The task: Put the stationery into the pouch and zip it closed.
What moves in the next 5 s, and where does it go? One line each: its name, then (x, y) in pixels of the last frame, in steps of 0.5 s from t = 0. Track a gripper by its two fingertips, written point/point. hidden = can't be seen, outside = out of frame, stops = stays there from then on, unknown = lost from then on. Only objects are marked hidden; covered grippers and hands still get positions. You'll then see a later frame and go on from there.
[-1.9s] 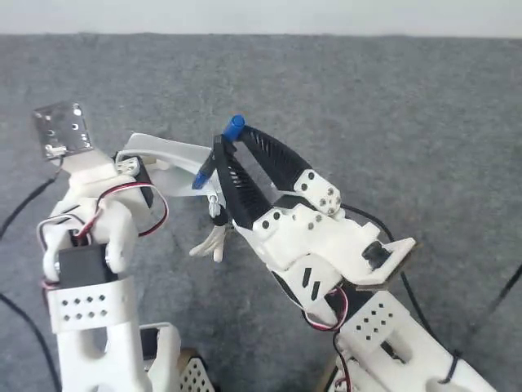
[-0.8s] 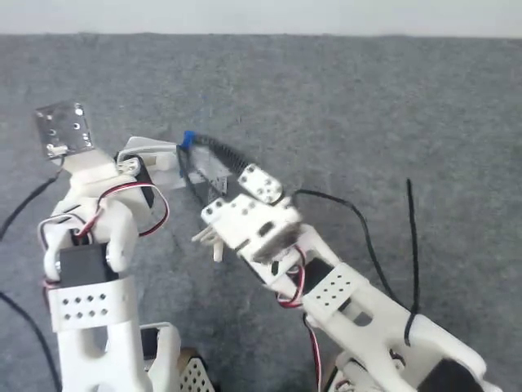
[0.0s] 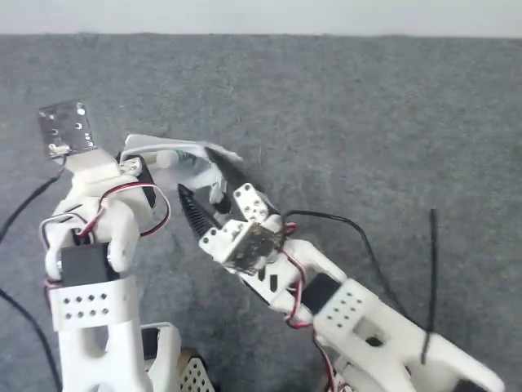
white mesh zipper pouch: (177, 167) (165, 171) (122, 172) (122, 172) (122, 172) (122, 172) (122, 172) (122, 172) (124, 174) (124, 174) (140, 172)
blue pen: hidden (184, 175) (145, 167) (145, 167) (145, 167) (145, 167) (145, 167) (145, 167) (147, 168) (147, 168) (162, 168)
peach pen with light blue cap: (221, 214) (221, 214) (221, 214) (221, 214) (234, 214) (247, 214) (259, 214) (262, 220) (262, 220) (260, 219) (263, 210)
left gripper: (137, 166)/(147, 165) (117, 167)/(126, 167) (78, 175)/(87, 174) (78, 175)/(87, 174) (78, 175)/(87, 174) (78, 175)/(87, 174) (78, 175)/(87, 174) (78, 175)/(87, 174) (78, 175)/(87, 174) (78, 175)/(87, 174) (94, 169)/(104, 168)
right gripper: (179, 184)/(205, 147) (208, 184)/(242, 152) (219, 168)/(231, 157) (209, 179)/(230, 179) (220, 182)/(241, 180) (232, 185)/(252, 182) (243, 188)/(263, 184) (245, 193)/(264, 189) (248, 198)/(263, 195) (250, 198)/(261, 196) (251, 185)/(263, 181)

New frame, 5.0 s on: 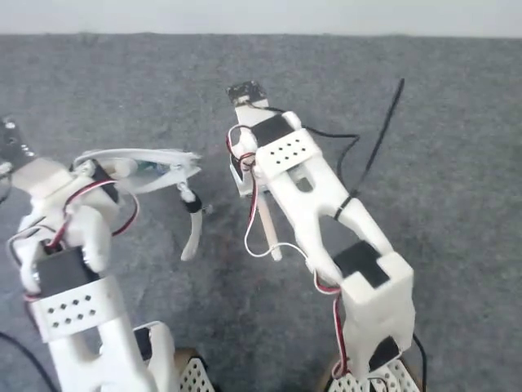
white mesh zipper pouch: (140, 172) (157, 171) (166, 169) stops
blue pen: (162, 168) (177, 170) (187, 172) (187, 172) (187, 172) (187, 172) (186, 172) hidden hidden hidden hidden
peach pen with light blue cap: (263, 210) (271, 193) (280, 180) (266, 162) (251, 169) (234, 175) (200, 159) (180, 166) (176, 184) (174, 189) (169, 183)
left gripper: (94, 169)/(104, 168) (110, 167)/(120, 166) (122, 165)/(131, 164) stops
right gripper: (251, 185)/(263, 181) (259, 167)/(271, 164) (268, 156)/(282, 152) (259, 148)/(275, 143) (243, 162)/(265, 155) (226, 173)/(251, 164) (191, 155)/(213, 147) (172, 166)/(188, 155) (169, 194)/(184, 178) (167, 200)/(180, 181) (160, 193)/(172, 175)

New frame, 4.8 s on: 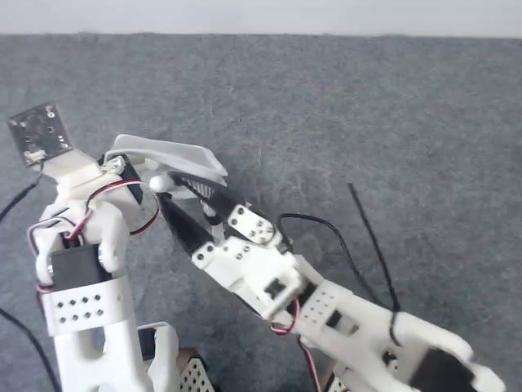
left gripper: (122, 165)/(131, 164) (122, 166)/(132, 165) (122, 166)/(132, 165) (115, 167)/(125, 166) (111, 167)/(121, 167) stops
right gripper: (158, 193)/(170, 174) (163, 192)/(175, 177) (171, 195)/(184, 175) (181, 203)/(197, 181) (190, 211)/(207, 195) (194, 217)/(211, 205) (192, 213)/(210, 201) (190, 200)/(210, 188) (192, 206)/(212, 194) (194, 212)/(214, 200) (193, 210)/(212, 199)

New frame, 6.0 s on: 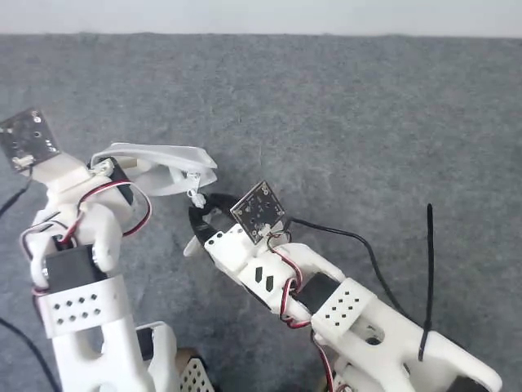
white mesh zipper pouch: (157, 169) (162, 167) (167, 165) (209, 168) (237, 180) (258, 179) (271, 174) (277, 173) (275, 170) (269, 165) (263, 160)
peach pen with light blue cap: hidden hidden hidden hidden (235, 181) hidden hidden (279, 175) (277, 172) (275, 167) (272, 162)
left gripper: (111, 167)/(121, 167) (126, 160)/(136, 161) (140, 153)/(151, 156) (200, 184)/(212, 189) (197, 188)/(237, 199) (168, 181)/(229, 194) (173, 180)/(232, 196) (193, 179)/(247, 204) (203, 180)/(248, 204) (206, 182)/(239, 200) (210, 184)/(231, 196)
right gripper: (191, 208)/(206, 197) (197, 230)/(208, 220) (204, 252)/(209, 243) (194, 263)/(203, 254) (208, 249)/(217, 238) (241, 211)/(253, 201) (258, 198)/(272, 187) (261, 204)/(277, 192) (265, 203)/(282, 191) (270, 197)/(287, 186) (274, 192)/(292, 181)

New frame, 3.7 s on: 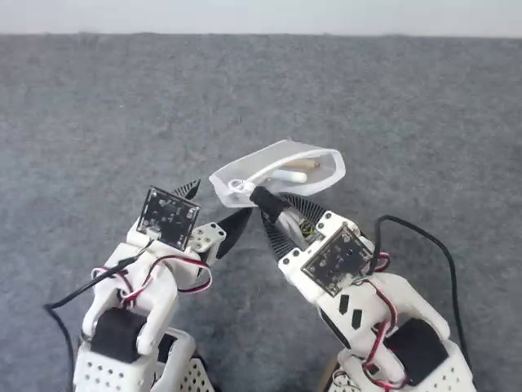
white mesh zipper pouch: (279, 173) (273, 168) (267, 163) (261, 158) (266, 171) (271, 184) (269, 180) (268, 176) (264, 173) (260, 171) (258, 170)
peach pen with light blue cap: (279, 175) (276, 170) (274, 165) (271, 160) (277, 169) (283, 179) (279, 175) (276, 172) hidden hidden hidden
left gripper: (201, 179)/(253, 207) (204, 181)/(244, 203) (208, 183)/(236, 198) (211, 185)/(228, 194) (207, 194)/(239, 210) (203, 203)/(250, 226) (221, 201)/(253, 218) (239, 200)/(255, 209) (238, 198)/(250, 206) (232, 196)/(243, 203) (230, 196)/(241, 203)
right gripper: (263, 206)/(279, 194) (267, 200)/(284, 189) (271, 195)/(289, 184) (276, 189)/(294, 179) (274, 192)/(292, 181) (272, 195)/(289, 183) (268, 198)/(285, 186) (264, 200)/(281, 188) (272, 181)/(289, 170) (282, 157)/(299, 147) (305, 134)/(322, 126)

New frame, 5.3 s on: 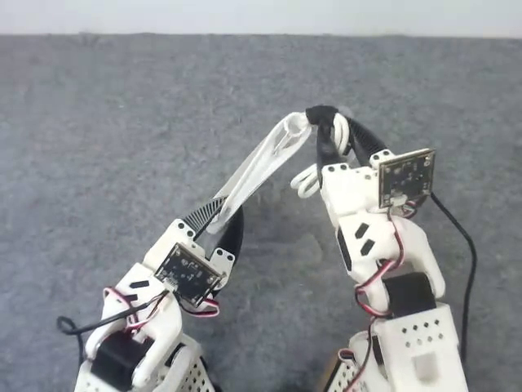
white mesh zipper pouch: (258, 171) (259, 172) (261, 173) (262, 174) (260, 173) (254, 170) (195, 152) (191, 154) (204, 166) (230, 198) (255, 229)
left gripper: (230, 196)/(241, 203) (231, 196)/(243, 204) (233, 197)/(244, 204) (235, 197)/(246, 205) (230, 199)/(242, 206) (219, 198)/(233, 204) (163, 178)/(177, 178) (167, 175)/(184, 176) (178, 181)/(213, 188) (173, 188)/(231, 198) (171, 187)/(228, 194)
right gripper: (324, 120)/(342, 114) (336, 112)/(354, 107) (348, 104)/(366, 99) (360, 100)/(379, 96) (366, 103)/(406, 103) (371, 115)/(417, 113) (355, 122)/(386, 116) (351, 122)/(379, 117) stops

